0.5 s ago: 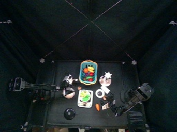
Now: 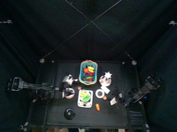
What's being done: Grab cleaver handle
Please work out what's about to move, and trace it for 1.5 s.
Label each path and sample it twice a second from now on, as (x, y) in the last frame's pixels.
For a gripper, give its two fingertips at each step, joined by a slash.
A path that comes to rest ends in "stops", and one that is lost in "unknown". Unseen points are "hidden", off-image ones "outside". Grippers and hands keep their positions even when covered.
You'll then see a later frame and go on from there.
right gripper: (108, 98)/(111, 93) (109, 95)/(112, 91) stops

